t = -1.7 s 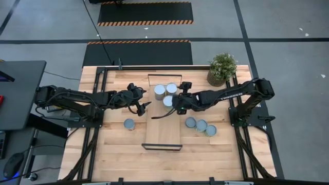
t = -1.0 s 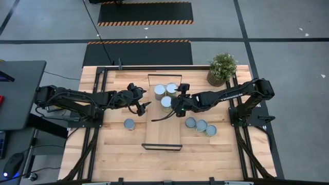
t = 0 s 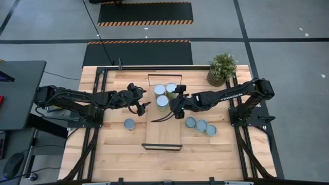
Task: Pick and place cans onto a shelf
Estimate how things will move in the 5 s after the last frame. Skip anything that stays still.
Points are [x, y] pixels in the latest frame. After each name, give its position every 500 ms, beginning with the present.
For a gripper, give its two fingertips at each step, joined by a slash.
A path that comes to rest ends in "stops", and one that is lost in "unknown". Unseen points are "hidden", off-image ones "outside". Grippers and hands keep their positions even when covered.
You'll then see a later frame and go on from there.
robot's right gripper: [171, 106]/[172, 92] [168, 101]/[169, 87] [168, 101]/[168, 87] [169, 102]/[169, 89] [167, 102]/[167, 89] [167, 103]/[168, 89] [178, 103]/[179, 89] [188, 103]/[190, 89] [194, 101]/[196, 89] [198, 103]/[201, 91] [200, 104]/[203, 95]

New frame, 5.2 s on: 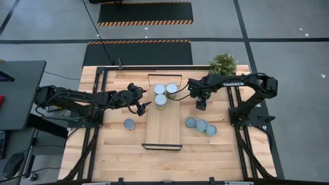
tall can with grey label: [202, 101] [193, 104] [184, 106] hidden hidden hidden hidden hidden hidden hidden hidden
robot's right gripper: [200, 105]/[202, 96] [194, 105]/[196, 95] [185, 112]/[185, 100] [176, 114]/[175, 103] [174, 115]/[173, 104] [174, 115]/[173, 102] [174, 112]/[175, 99] [175, 113]/[175, 99] [174, 111]/[174, 97] [173, 107]/[173, 93] [173, 106]/[173, 92]

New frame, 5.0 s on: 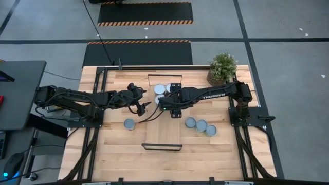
short can with pale label: [201, 126] [201, 126] [201, 126] [201, 126] [201, 126] hidden hidden [182, 122] [175, 122] stops
robot's left gripper: [147, 91]/[151, 102] [146, 92]/[151, 102] [146, 92]/[151, 102] [146, 92]/[151, 102] [146, 92]/[151, 102] [147, 99]/[150, 110] stops
robot's right gripper: [173, 106]/[173, 92] [179, 110]/[180, 95] [188, 123]/[188, 109] [193, 130]/[194, 116] [199, 131]/[200, 118] [199, 131]/[200, 121] [190, 129]/[191, 117] [180, 128]/[179, 117] [177, 128]/[176, 117] [175, 129]/[174, 117] [177, 128]/[176, 115]

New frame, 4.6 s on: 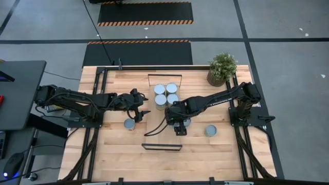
short can with pale label: [174, 123] [174, 123] [174, 123] [174, 123] [174, 123] [174, 123] [174, 123] [174, 123] [173, 123] [170, 125] [169, 127]
robot's right gripper: [175, 129]/[174, 117] [177, 128]/[175, 115] [188, 126]/[188, 113] [199, 131]/[202, 119] [205, 135]/[208, 123] [210, 136]/[214, 125] [204, 134]/[207, 124] [195, 126]/[197, 116] [183, 120]/[184, 109] [178, 120]/[179, 109] [175, 122]/[176, 112]

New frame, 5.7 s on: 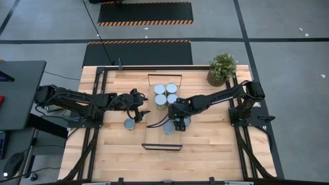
robot's left gripper: [148, 100]/[151, 111] [148, 100]/[151, 111] [148, 100]/[151, 111] [148, 100]/[151, 111] [148, 100]/[151, 111] [148, 100]/[151, 111] [151, 100]/[154, 111] [141, 108]/[144, 118] [126, 127]/[130, 137] [119, 126]/[124, 135] [127, 119]/[132, 129]
robot's right gripper: [174, 123]/[175, 113] [173, 124]/[173, 112] [175, 122]/[176, 110] [176, 119]/[177, 107] [177, 118]/[180, 106] [183, 117]/[186, 105] [189, 112]/[192, 100] [185, 99]/[189, 86] [183, 105]/[186, 92] stops

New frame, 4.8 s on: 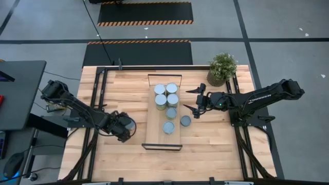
short can with red label: [130, 124] [130, 124] [133, 123] [138, 120] [148, 116] [154, 114] [156, 115] [158, 115] stops
robot's left gripper: [125, 123]/[130, 132] [129, 119]/[134, 129] [133, 122]/[136, 131] [139, 116]/[143, 124] [153, 110]/[158, 118] [154, 112]/[159, 122] [153, 110]/[157, 122] [149, 108]/[152, 121] [151, 108]/[155, 120] [151, 109]/[155, 121] [155, 115]/[157, 129]
robot's right gripper: [183, 104]/[186, 92] [183, 104]/[186, 92] [183, 105]/[186, 92] [183, 105]/[186, 92] [183, 105]/[186, 92] [183, 105]/[186, 92] [183, 105]/[186, 92] [183, 106]/[186, 93] [183, 106]/[186, 93] [183, 110]/[185, 97] [183, 112]/[183, 99]

